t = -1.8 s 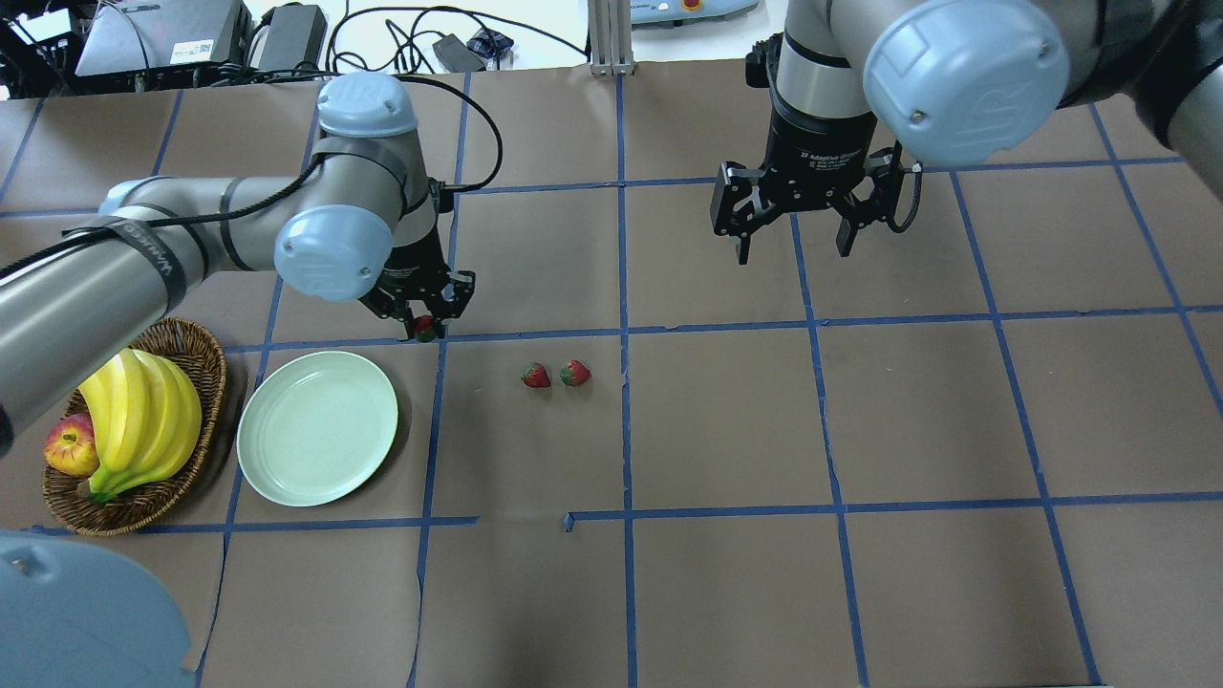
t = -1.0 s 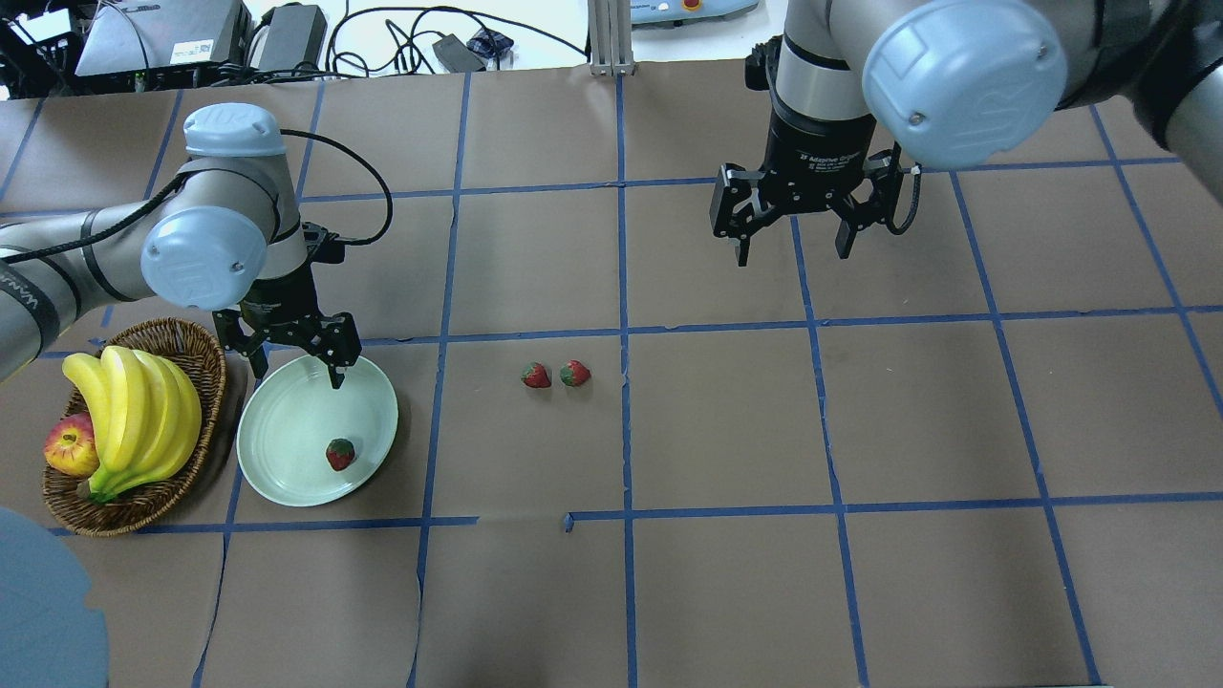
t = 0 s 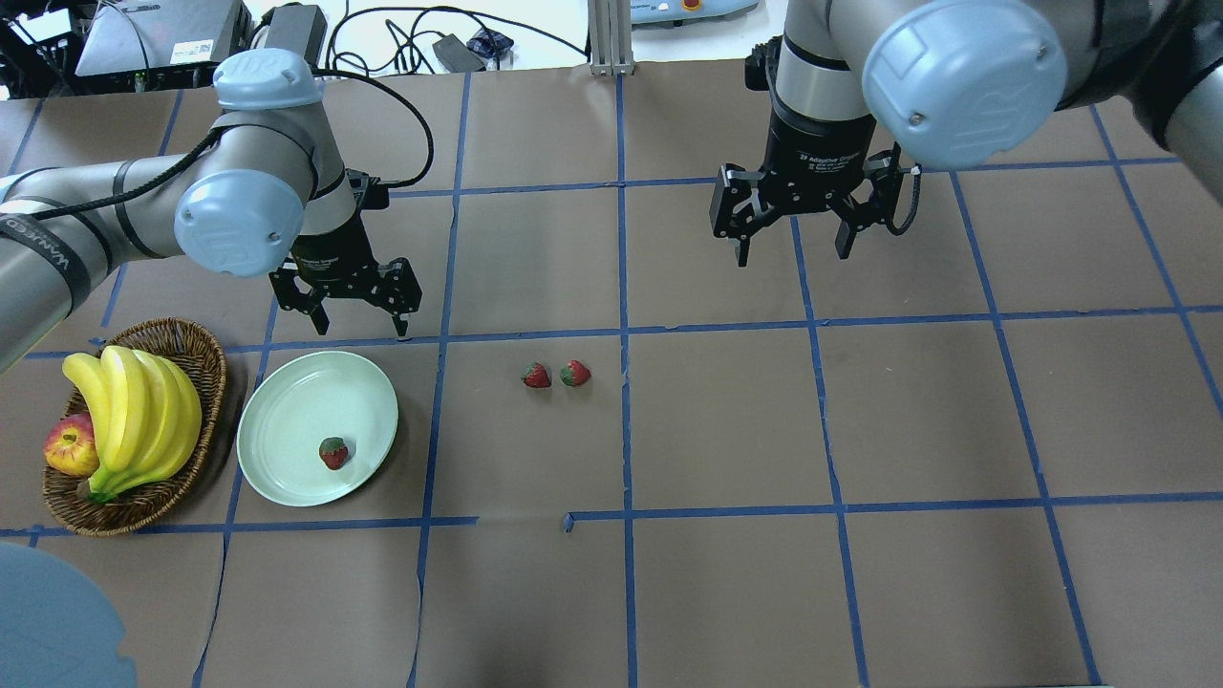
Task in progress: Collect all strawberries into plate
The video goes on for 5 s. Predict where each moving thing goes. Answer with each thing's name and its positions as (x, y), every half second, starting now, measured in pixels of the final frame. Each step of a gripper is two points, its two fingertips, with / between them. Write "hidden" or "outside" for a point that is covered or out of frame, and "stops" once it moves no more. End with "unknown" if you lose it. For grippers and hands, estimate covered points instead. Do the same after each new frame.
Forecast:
red strawberry: (535, 376) (535, 376) (535, 376) (535, 376) (535, 376) (535, 376) (535, 376) (522, 372) (483, 345) (357, 356) (347, 386)
robot's left gripper: (327, 330)/(399, 331) (368, 334)/(441, 332) (419, 332)/(489, 324) (461, 340)/(525, 321) (484, 366)/(544, 342) (491, 387)/(551, 363) (496, 397)/(550, 376) (510, 384)/(538, 375) (474, 355)/(499, 351) (344, 361)/(370, 363) (271, 387)/(302, 393)

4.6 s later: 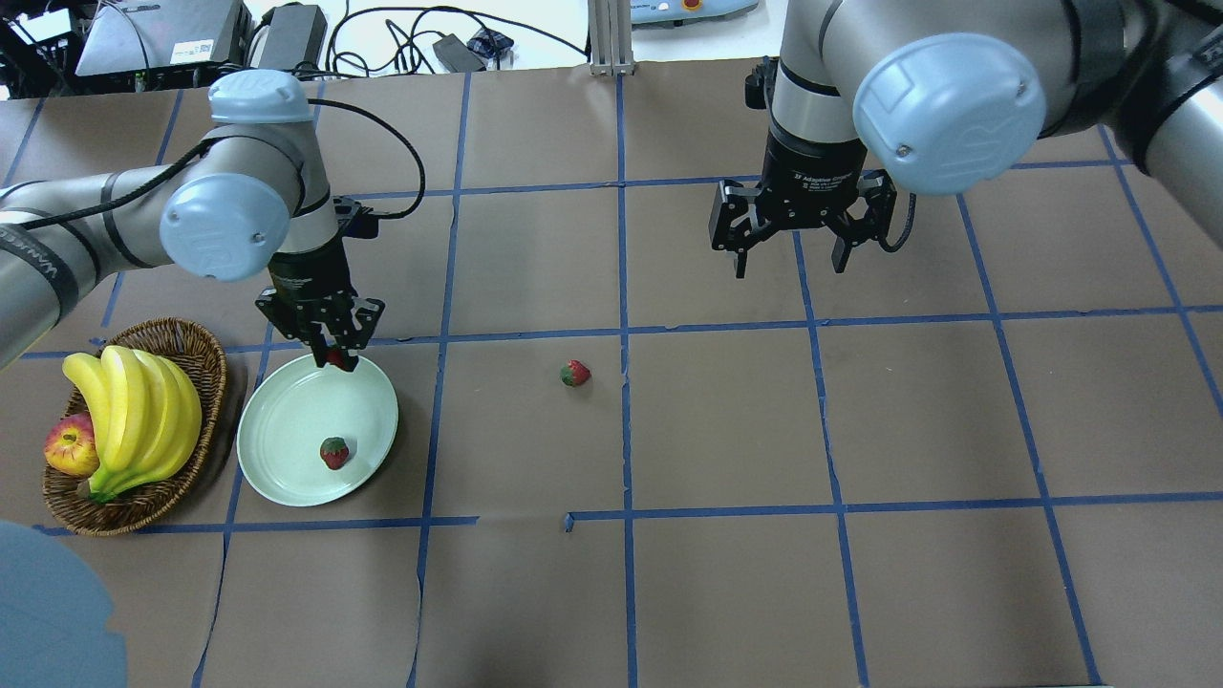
red strawberry: (340, 357) (348, 391) (357, 424) (361, 451) stops
red strawberry: (575, 373) (575, 373) (575, 373) (575, 373) (575, 373) (575, 373) (575, 373) (575, 373) (575, 373) (574, 373) (548, 349)
robot's left gripper: (328, 364)/(353, 367) (268, 389)/(302, 395) (266, 368)/(333, 380) (335, 340)/(405, 349) (421, 328)/(489, 326) (488, 337)/(553, 327) (525, 355)/(586, 344) (537, 366)/(591, 357) (548, 371)/(591, 364) (560, 372)/(582, 369) (537, 349)/(560, 346)

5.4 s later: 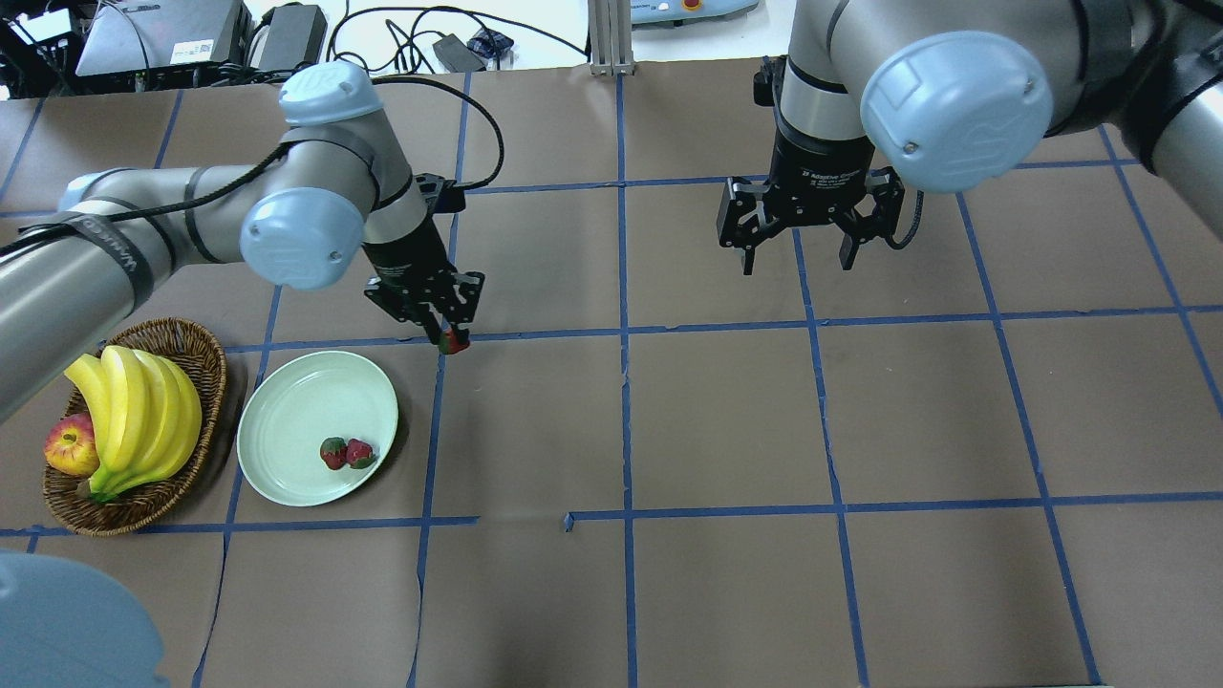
red strawberry: (453, 340) (351, 365) (276, 391) (277, 428) (290, 460) (290, 466) stops
robot's left gripper: (445, 339)/(468, 339) (311, 359)/(332, 365) (273, 386)/(294, 393) (257, 371)/(317, 391) (288, 305)/(359, 317) (327, 270)/(408, 277) (313, 280)/(402, 282) (311, 280)/(403, 279) (337, 272)/(429, 275) (342, 269)/(436, 273) (346, 274)/(440, 275)
robot's right gripper: (751, 268)/(840, 263) (750, 267)/(840, 263) (750, 267)/(840, 263) (750, 268)/(839, 263) (752, 261)/(842, 256) (761, 248)/(852, 245) (766, 229)/(860, 226) (765, 226)/(859, 223) (764, 227)/(856, 224) (766, 211)/(861, 209) (768, 207)/(865, 205)

